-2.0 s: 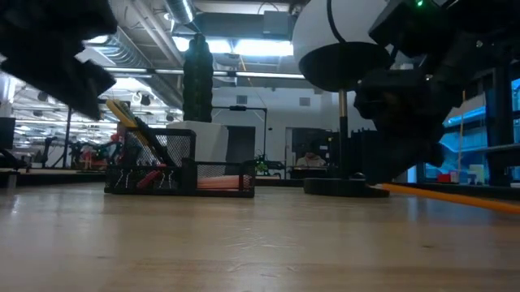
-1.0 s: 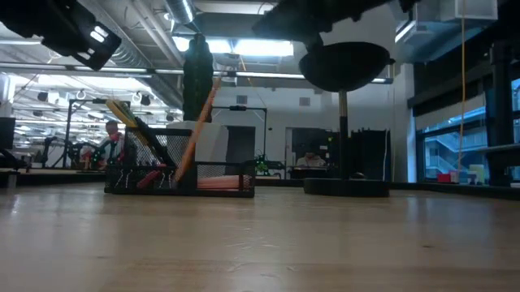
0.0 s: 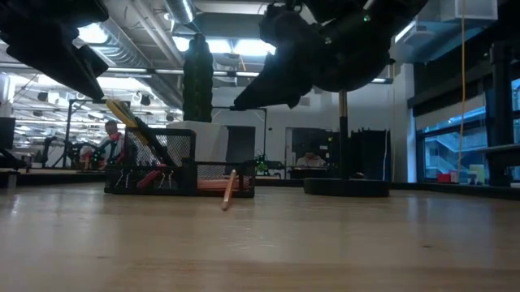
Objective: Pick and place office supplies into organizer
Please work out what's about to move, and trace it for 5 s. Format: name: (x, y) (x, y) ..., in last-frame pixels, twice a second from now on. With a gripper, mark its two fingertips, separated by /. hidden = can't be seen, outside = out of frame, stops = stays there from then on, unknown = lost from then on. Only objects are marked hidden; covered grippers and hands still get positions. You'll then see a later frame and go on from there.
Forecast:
orange pencil: (229, 190) (229, 190) (229, 190) (229, 190) (229, 190) (229, 190) (229, 190) (220, 190) (218, 192) (220, 168) (196, 64)
robot's left gripper: (100, 97)/(95, 94) (100, 97)/(94, 94) (100, 97)/(95, 94) (162, 43)/(148, 49) (203, 111)/(183, 120) (230, 151)/(211, 162) (238, 153)/(220, 163) (234, 189)/(215, 198) (229, 195)/(217, 201) (220, 176)/(219, 177) (205, 64)/(204, 66)
robot's right gripper: (233, 97)/(234, 98) (241, 95)/(246, 109) (242, 96)/(251, 115) (273, 101)/(282, 125) (322, 145)/(334, 162) (373, 174)/(383, 182) (422, 183)/(427, 187) (424, 180)/(430, 185) (421, 180)/(427, 185) (407, 178)/(413, 182) (383, 172)/(386, 175)

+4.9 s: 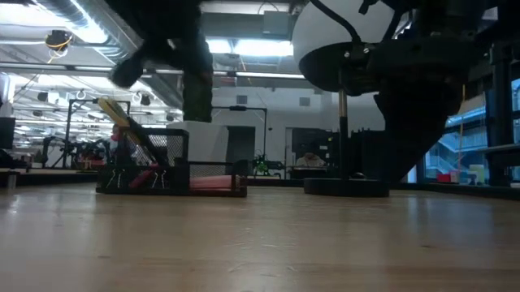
orange pencil: (196, 65) (195, 61) (162, 99) (136, 132) (141, 139) stops
robot's left gripper: (209, 83)/(208, 84) (190, 56)/(190, 58) (159, 79)/(157, 80) (131, 103)/(130, 103) (134, 106)/(131, 107) (136, 106)/(125, 110) (151, 93)/(139, 99) (158, 50)/(150, 53) outside (119, 22)/(114, 17) (106, 20)/(101, 14)
robot's right gripper: (385, 173)/(388, 176) (367, 166)/(371, 169) (353, 159)/(357, 163) (348, 157)/(353, 161) (342, 153)/(346, 158) (342, 153)/(346, 157) (342, 153)/(346, 158) (351, 159)/(348, 159) (325, 142)/(319, 146) (319, 93)/(312, 104) (369, 31)/(357, 49)

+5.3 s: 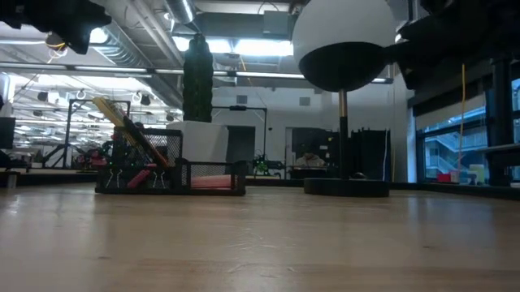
robot's left gripper: (108, 18)/(102, 11) (120, 47)/(115, 41) (123, 65)/(119, 61) (126, 68)/(123, 65) (128, 79)/(125, 76) stops
robot's right gripper: (397, 30)/(381, 47) (425, 38)/(407, 54) (421, 62)/(406, 74) (404, 82)/(396, 90) (400, 80)/(395, 85) stops

